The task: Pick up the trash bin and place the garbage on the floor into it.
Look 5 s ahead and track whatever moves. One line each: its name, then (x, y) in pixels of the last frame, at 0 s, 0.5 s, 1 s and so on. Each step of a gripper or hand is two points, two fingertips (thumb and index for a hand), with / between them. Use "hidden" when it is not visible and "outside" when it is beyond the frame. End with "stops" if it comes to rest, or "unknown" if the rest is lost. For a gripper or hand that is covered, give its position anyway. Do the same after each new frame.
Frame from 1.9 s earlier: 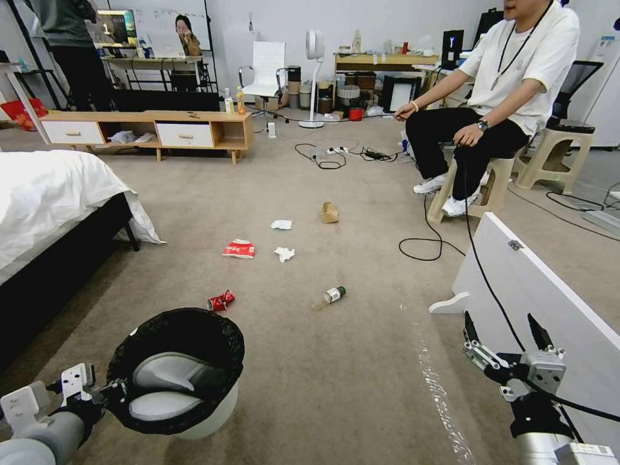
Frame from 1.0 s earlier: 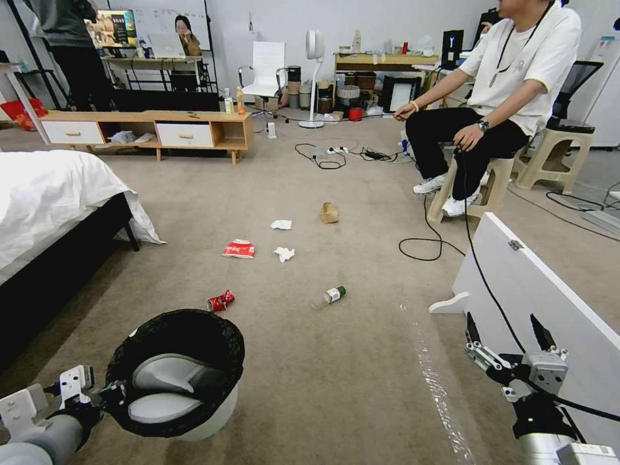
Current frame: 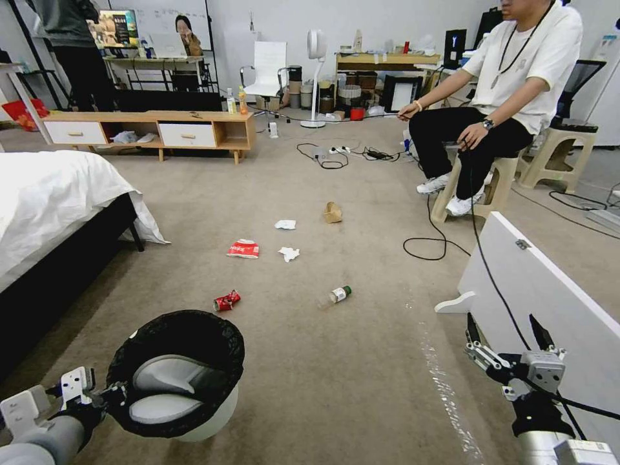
plastic bottle with green cap: (334, 297) (350, 296) (360, 296) (363, 296) (386, 296) (408, 297) (419, 302) (423, 313) (427, 320) stops
crushed red soda can: (227, 301) (242, 300) (255, 300) (257, 300) (280, 300) (303, 300) (313, 306) (312, 317) (313, 324) stops
hand on the left: (398, 114)/(399, 119) (410, 114)/(411, 119) (418, 115)/(419, 120) (419, 114)/(421, 119) (438, 114)/(440, 119) (454, 115)/(456, 120) (461, 116)/(463, 121) (464, 119)/(466, 124) (468, 121)/(470, 126) stops
hand on the right: (459, 142)/(462, 150) (474, 139)/(477, 146) (485, 137)/(489, 143) (485, 143)/(488, 152) (485, 130)/(487, 138) (484, 120)/(485, 128) (488, 120)/(492, 127) (514, 130)/(519, 138) (533, 137)/(539, 146) (535, 139)/(541, 147) (538, 140)/(543, 148)

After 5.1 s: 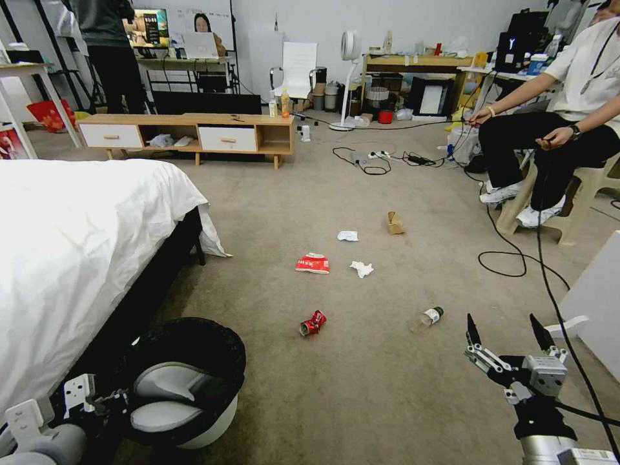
white trash bin with black liner: (178, 383) (176, 382) (174, 381) (170, 381) (170, 381) (167, 381) (164, 382) (162, 383) (155, 380) (145, 376) (143, 375)
plastic bottle with green cap: (427, 320) (411, 319) (379, 319) (374, 319) (373, 319) (373, 326) (380, 356) (385, 378) (386, 379) (386, 379) (387, 386)
crushed red soda can: (313, 324) (296, 324) (263, 324) (258, 324) (258, 324) (255, 332) (248, 363) (245, 385) (245, 387) (245, 387) (244, 394)
hand on the left: (470, 120)/(472, 125) (456, 119)/(458, 124) (432, 118)/(434, 123) (429, 118)/(431, 123) (428, 118)/(430, 123) (427, 121)/(429, 126) (436, 126)/(438, 131) (442, 129)/(445, 135) stops
hand on the right: (538, 140)/(543, 148) (522, 139)/(528, 148) (494, 139)/(500, 147) (493, 139)/(500, 148) (500, 141)/(506, 151) (502, 145)/(508, 155) (520, 155)/(526, 165) (534, 161)/(540, 173) (535, 162)/(542, 173) (536, 162)/(542, 173) (540, 164)/(547, 176)
robot's left gripper: (127, 388)/(128, 388) (125, 388)/(127, 387) (125, 388)/(126, 388) (120, 388)/(121, 388) (121, 388)/(122, 388) (119, 388)/(121, 387) (113, 389)/(114, 388) (112, 391)/(113, 390) (104, 390)/(106, 390) (89, 386)/(91, 386) (89, 386)/(90, 385)
robot's right gripper: (532, 321)/(470, 320) (530, 320)/(468, 319) (528, 321)/(467, 319) (523, 320)/(463, 319) stops

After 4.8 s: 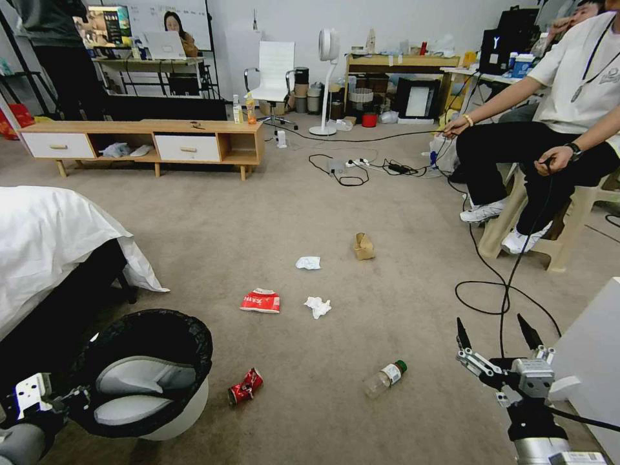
white trash bin with black liner: (142, 375) (143, 375) (144, 375) (144, 377) (139, 385) (129, 401) (125, 411) (126, 411) (129, 409) stops
plastic bottle with green cap: (386, 379) (389, 396) (392, 407) (392, 408) (392, 408) (392, 408) (392, 408) (392, 408) (392, 408) (392, 408) (395, 399)
crushed red soda can: (245, 387) (242, 404) (240, 415) stops
hand on the right: (536, 162)/(542, 173) (547, 167)/(553, 179) (554, 171)/(561, 183) (555, 171)/(562, 184) (555, 171)/(562, 184) (556, 171)/(563, 184) (566, 175)/(572, 187) (580, 173)/(585, 186) (591, 171)/(594, 185) (587, 173)/(589, 187) (585, 174)/(586, 188)
robot's left gripper: (88, 386)/(90, 385) (89, 386)/(91, 385) (90, 387)/(92, 386) (90, 388)/(91, 387) (86, 396)/(88, 395) (71, 418)/(72, 417) (63, 430)/(65, 429) (67, 429)/(68, 428) (72, 424)/(73, 423) (75, 423)/(76, 422) (77, 424)/(78, 423)
robot's right gripper: (520, 321)/(459, 324) (518, 321)/(458, 323) (518, 320)/(458, 323) (516, 321)/(458, 321) (452, 360)/(413, 344) (406, 403)/(375, 378) (399, 408)/(372, 380) (401, 406)/(376, 377) (407, 412)/(382, 384) (402, 418)/(377, 390) (401, 421)/(379, 399)

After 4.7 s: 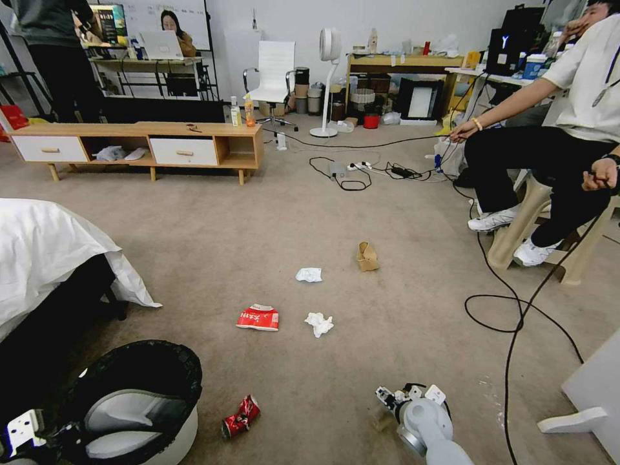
white trash bin with black liner: (132, 408) (134, 405) (137, 402) (139, 399) (151, 390) (162, 382) (169, 375) (173, 373) (178, 373) stops
plastic bottle with green cap: (392, 408) (397, 393) (402, 378) (407, 363) (342, 290) (277, 216) (163, 226) (138, 284) (148, 317) (162, 335) (166, 342)
robot's left gripper: (77, 423)/(78, 422) (77, 424)/(79, 423) (82, 422)/(83, 422) (85, 414)/(86, 413) (94, 395)/(95, 394) (108, 388)/(110, 388) (115, 381)/(116, 380) (123, 377)/(124, 376) (126, 375)/(127, 375) stops
robot's right gripper: (403, 422)/(378, 394) (397, 419)/(381, 403) (390, 416)/(382, 409) (403, 382)/(395, 376) (400, 297)/(390, 295) (302, 219)/(291, 220) (153, 232)/(138, 239) (131, 294)/(117, 306) (151, 324)/(139, 335) (166, 340)/(156, 352) (168, 345)/(158, 356)

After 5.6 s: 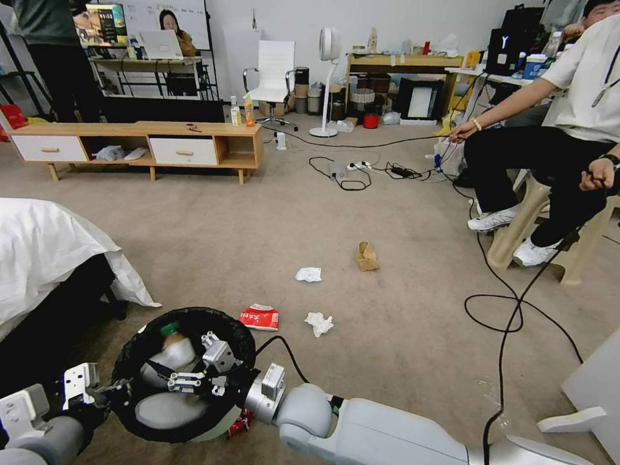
white trash bin with black liner: (183, 375) (181, 375) (175, 377) (170, 377) (166, 382) (164, 386) (166, 387) (163, 387) stops
plastic bottle with green cap: (175, 353) (211, 373) (214, 377) (210, 376) (207, 382) (206, 384) (207, 384) (205, 385) stops
crushed red soda can: (240, 417) (240, 417) (240, 417) (240, 417) (240, 417) (240, 417) (240, 417) (250, 414) (259, 411) (268, 409) (284, 408)
hand on the left: (449, 136)/(452, 140) (449, 136)/(452, 140) (449, 136)/(452, 140) (449, 136)/(452, 140) (447, 136)/(449, 140) (449, 136)/(451, 140) (449, 136)/(451, 140) (463, 138)/(466, 142) (483, 140)/(486, 145) (503, 142)/(506, 148) outside
hand on the right: (583, 174)/(584, 188) (583, 174)/(584, 188) (583, 174)/(584, 188) (582, 174)/(583, 188) (580, 174)/(581, 188) (582, 174)/(583, 188) (582, 174)/(583, 188) (604, 178)/(603, 192) outside outside outside
robot's left gripper: (132, 377)/(133, 376) (130, 377)/(131, 376) (124, 381)/(125, 380) (118, 381)/(119, 380) (113, 390)/(115, 389) (110, 395)/(111, 394) (112, 395)/(113, 394) (108, 396)/(110, 395) (107, 399)/(109, 398) stops
robot's right gripper: (181, 332)/(150, 367) (189, 321)/(150, 363) (224, 236)/(179, 260) (394, 188)/(357, 189) (522, 247)/(467, 238) (531, 294)/(469, 284) (513, 300)/(453, 295) (509, 297)/(450, 293) (508, 297)/(449, 293) (505, 296)/(447, 293) (503, 294)/(446, 291)

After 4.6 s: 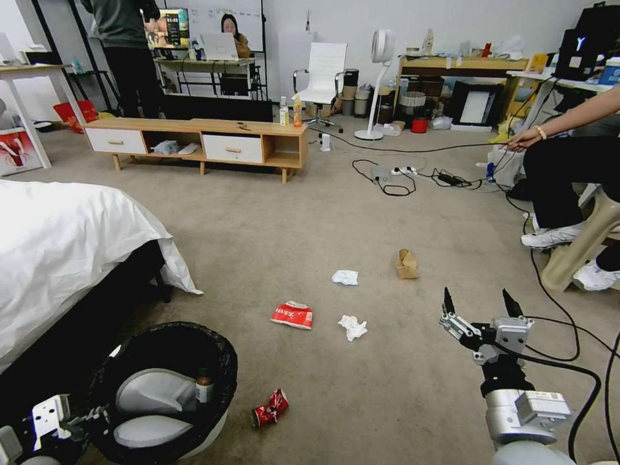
white trash bin with black liner: (163, 392) (164, 392) (165, 392) (169, 390) (183, 386) (176, 393) (175, 396) stops
plastic bottle with green cap: (204, 389) (205, 389) (206, 389) (209, 388) (220, 384) (215, 390) (215, 393) stops
crushed red soda can: (270, 409) (287, 407) (304, 406) (318, 405) stops
robot's left gripper: (107, 403)/(108, 402) (105, 403)/(106, 402) (104, 404)/(106, 403) (116, 397)/(118, 397) (130, 392)/(132, 392) (123, 400)/(125, 400) (123, 406)/(124, 405) (125, 407)/(126, 406) stops
robot's right gripper: (504, 296)/(447, 293) (503, 294)/(445, 291) (501, 294)/(444, 291) (461, 295)/(413, 303) (400, 346)/(364, 360) (356, 364)/(326, 387) (337, 372)/(314, 402) (335, 388)/(315, 420) (329, 389)/(311, 422) (320, 393)/(302, 426) (323, 399)/(307, 431)

